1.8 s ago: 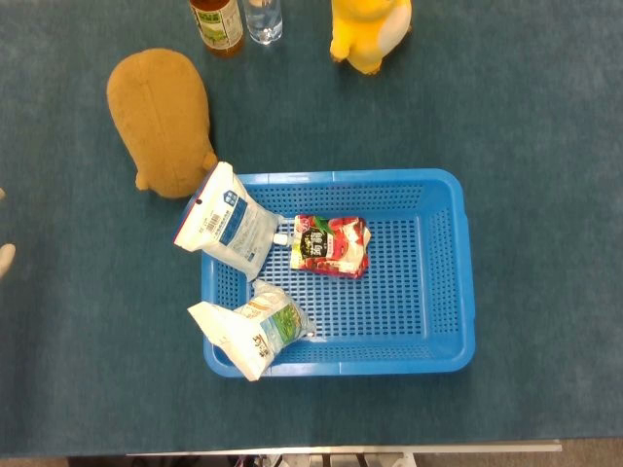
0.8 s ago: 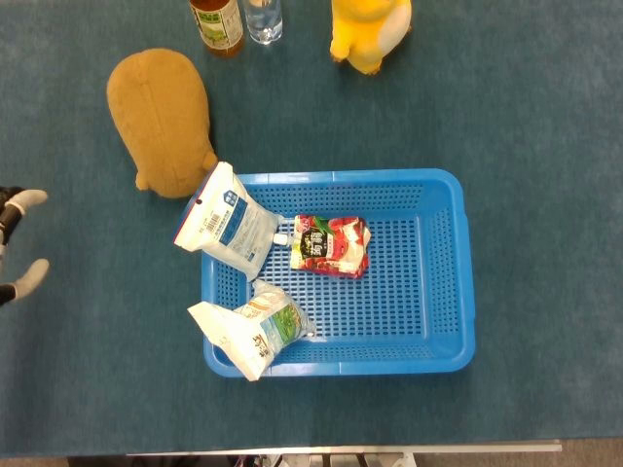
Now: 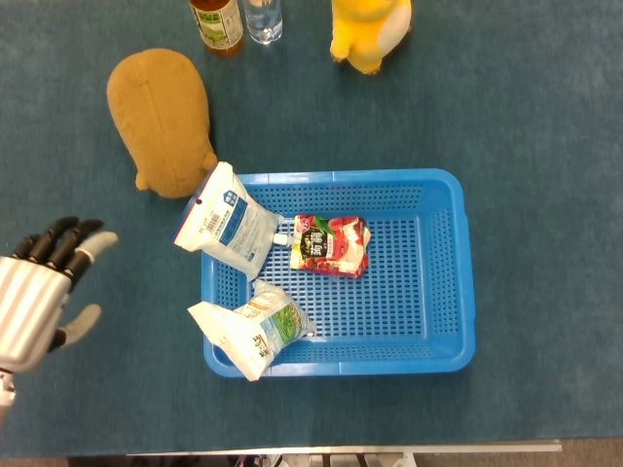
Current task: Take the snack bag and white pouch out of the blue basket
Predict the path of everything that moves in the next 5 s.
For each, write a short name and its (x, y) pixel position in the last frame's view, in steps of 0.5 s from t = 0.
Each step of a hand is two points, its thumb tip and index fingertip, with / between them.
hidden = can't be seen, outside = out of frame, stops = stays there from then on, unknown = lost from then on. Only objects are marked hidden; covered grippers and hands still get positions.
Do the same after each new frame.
cream and green snack bag: (254, 327) (254, 327) (254, 327) (254, 327) (254, 327) (255, 327) (257, 327) (259, 327) (263, 323) (269, 312) (271, 305)
five-fingered robot hand: (95, 308)/(115, 237) (130, 334)/(151, 264) (143, 341)/(165, 272) (163, 346)/(187, 278) (187, 350)/(216, 284) (211, 353)/(245, 290) (228, 353)/(263, 291) (240, 360)/(261, 299) (250, 355)/(275, 297) (258, 340)/(287, 289) (260, 323)/(283, 292)

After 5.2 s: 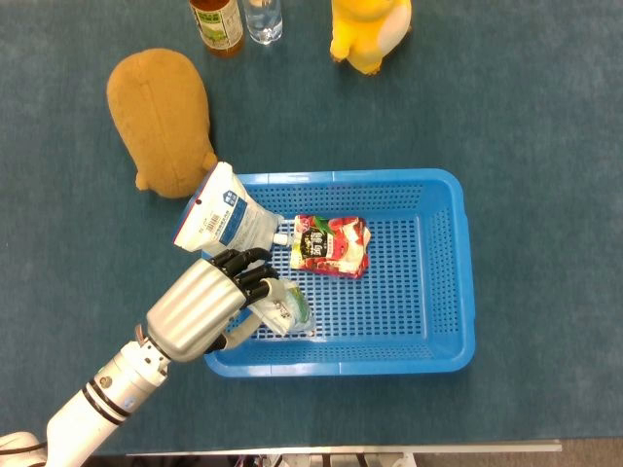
cream and green snack bag: (271, 303) (262, 305) (230, 279) (102, 255) (44, 275) (23, 230) stops
white pouch with blue label: (230, 222) (230, 222) (230, 222) (234, 214) (235, 216) (240, 221) (250, 225) stops
red jelly pouch with spout: (328, 246) (328, 246) (328, 246) (337, 247) (340, 248) (344, 250) (349, 253) stops
five-fingered robot hand: (260, 316)/(280, 295) (258, 316)/(267, 302) (201, 295)/(208, 274) (86, 269)/(93, 241) (39, 274)/(47, 247) (40, 297)/(52, 190) (104, 288)/(131, 191) (141, 282)/(178, 197) (162, 264)/(206, 191) (180, 250)/(221, 191) (195, 244)/(231, 189)

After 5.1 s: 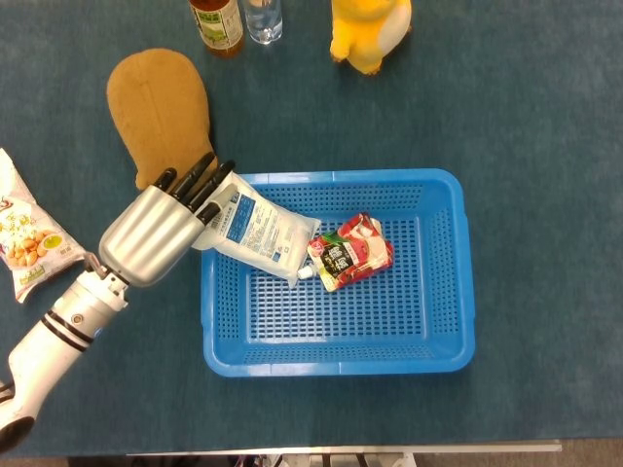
white pouch with blue label: (250, 225) (251, 225) (259, 224) (265, 224) (270, 228) (281, 231) (291, 232) (302, 233) (299, 239) (293, 249) (226, 217)
red jelly pouch with spout: (349, 253) (349, 253) (353, 253) (355, 253) (361, 253) (373, 252) (385, 252) stops
five-fingered robot hand: (198, 243)/(234, 188) (214, 241)/(255, 192) (228, 242)/(272, 191) (241, 246)/(286, 197) (256, 257)/(302, 217) (272, 261)/(315, 229) (284, 263)/(317, 246) (292, 261)/(316, 256) (294, 264)/(318, 261) (295, 269)/(319, 268) (224, 240)/(244, 234)

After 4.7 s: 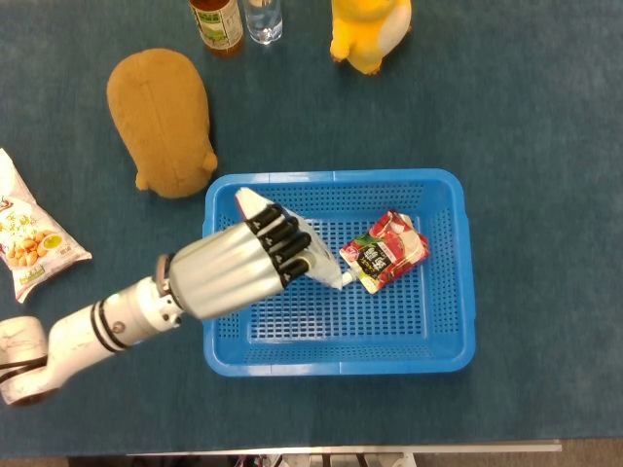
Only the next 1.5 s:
white pouch with blue label: (284, 239) (187, 203) (84, 231) (54, 286)
five-fingered robot hand: (287, 262)/(311, 259) (182, 225)/(200, 218) (70, 248)/(81, 225) (56, 263)/(74, 194)

